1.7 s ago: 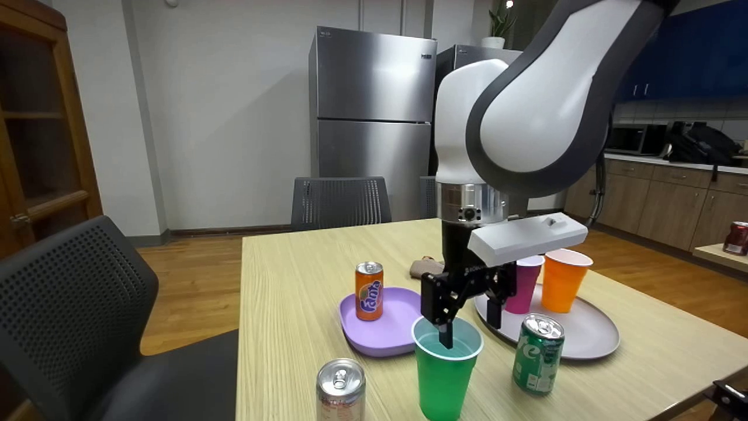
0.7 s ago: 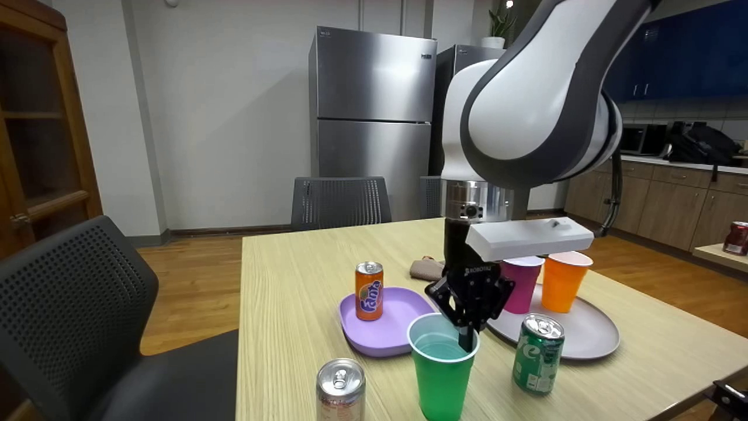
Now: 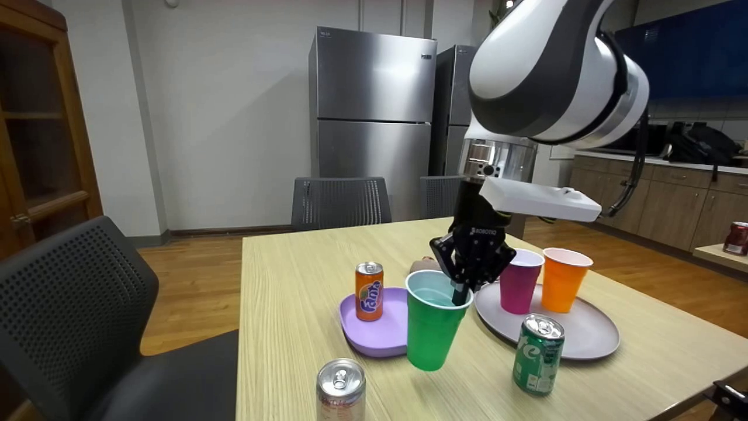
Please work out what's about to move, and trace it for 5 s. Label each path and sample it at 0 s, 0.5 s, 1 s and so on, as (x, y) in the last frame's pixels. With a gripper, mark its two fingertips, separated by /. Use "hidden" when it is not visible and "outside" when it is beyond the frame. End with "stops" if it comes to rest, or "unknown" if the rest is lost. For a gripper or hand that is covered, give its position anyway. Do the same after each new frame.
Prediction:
green plastic cup: (436, 318) (452, 299) (468, 281) (482, 272) (508, 282) (543, 295) (564, 300) (579, 303) (582, 308) stops
gripper: (462, 306)/(459, 306) (475, 286)/(473, 286) (492, 274)/(490, 274) (507, 268)/(505, 267) (533, 276)/(531, 275) (570, 289)/(567, 289) (597, 294)/(595, 293) (607, 297)/(605, 297) (613, 301)/(603, 299) (636, 298)/(597, 293) (641, 267)/(593, 262)

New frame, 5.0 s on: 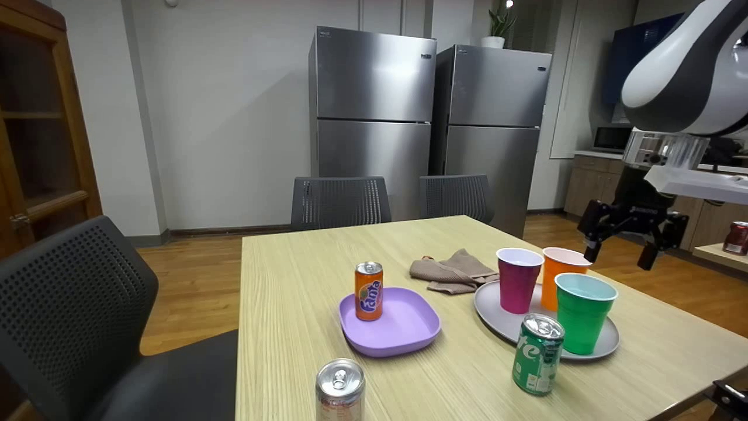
green soda can: (538, 354) (538, 354) (538, 354) (538, 354) (538, 354) (538, 354) (538, 354) (535, 350) (531, 343) (527, 337) (506, 318)
gripper: (641, 267)/(593, 262) (621, 244)/(575, 240) (587, 250)/(541, 252) (578, 277)/(530, 286) (583, 291)/(534, 300) (574, 307)/(526, 315) (569, 332)/(521, 340) (575, 345)/(528, 353) (566, 352)/(535, 358) (553, 338)/(524, 346) (527, 315)/(497, 322)

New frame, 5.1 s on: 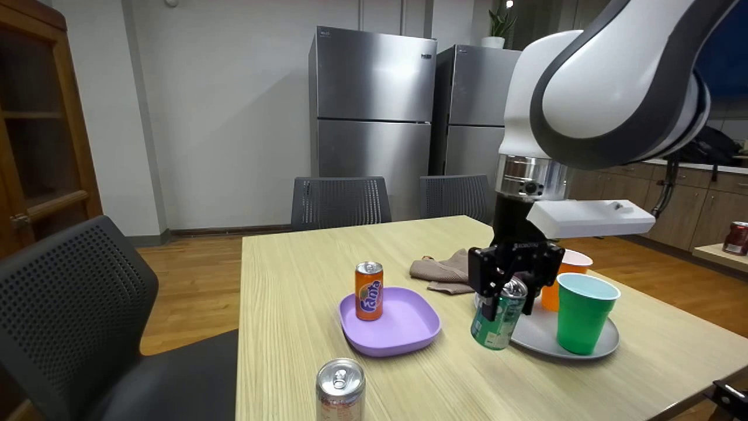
green soda can: (499, 312) (474, 297) (452, 286) (437, 284) (428, 288) (425, 293) (421, 298) stops
gripper: (521, 311)/(491, 318) (497, 298)/(463, 302) (471, 288)/(437, 290) (455, 285)/(423, 287) (443, 290)/(413, 293) (437, 294)/(407, 297) (442, 290)/(401, 294) (439, 282)/(394, 285) (438, 283)/(389, 289) (427, 297)/(371, 309) (407, 316)/(341, 339)

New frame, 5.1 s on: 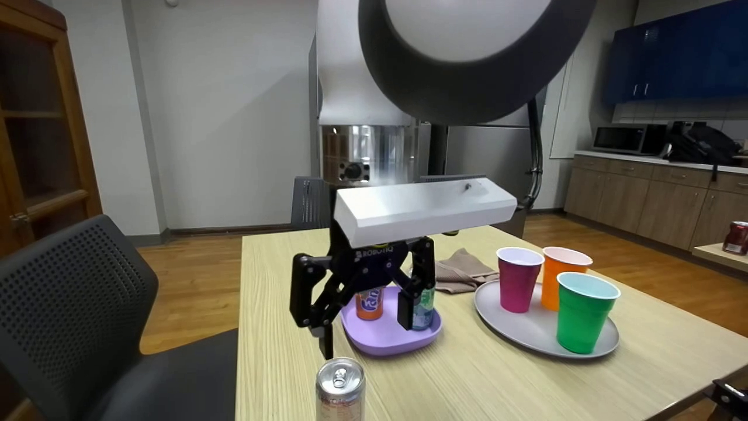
silver soda can: (340, 407) (340, 407) (340, 407) (340, 407) (340, 407) (340, 407) (340, 407) (343, 388) (345, 369) (348, 351) (356, 330)
gripper: (401, 323)/(332, 351) (396, 340)/(323, 378) (396, 337)/(322, 374) (401, 363)/(334, 401) (390, 383)/outside (380, 389)/outside (372, 387)/outside (362, 398)/outside (363, 388)/(321, 411) (368, 342)/(331, 357) (378, 300)/(345, 308)

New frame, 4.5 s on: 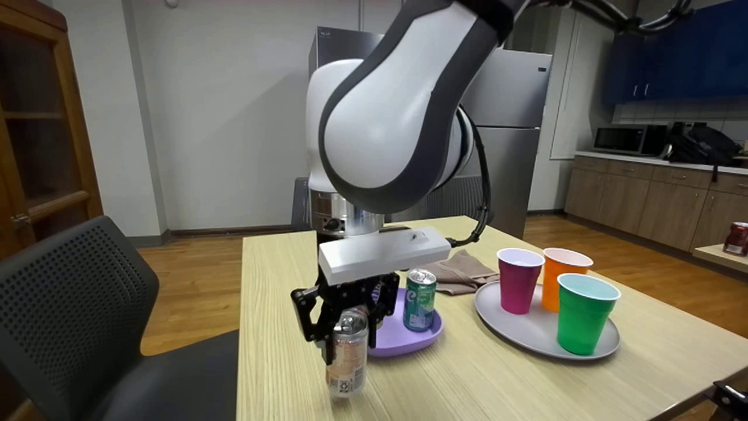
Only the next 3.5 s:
silver soda can: (347, 352) (356, 331) (365, 311) (372, 300) (375, 310) stops
gripper: (367, 345)/(329, 361) (377, 302)/(345, 310) (382, 290)/(351, 296) (388, 296)/(358, 302) (392, 306)/(362, 312) (397, 295)/(352, 302) (395, 268)/(349, 274) (404, 257)/(356, 260)

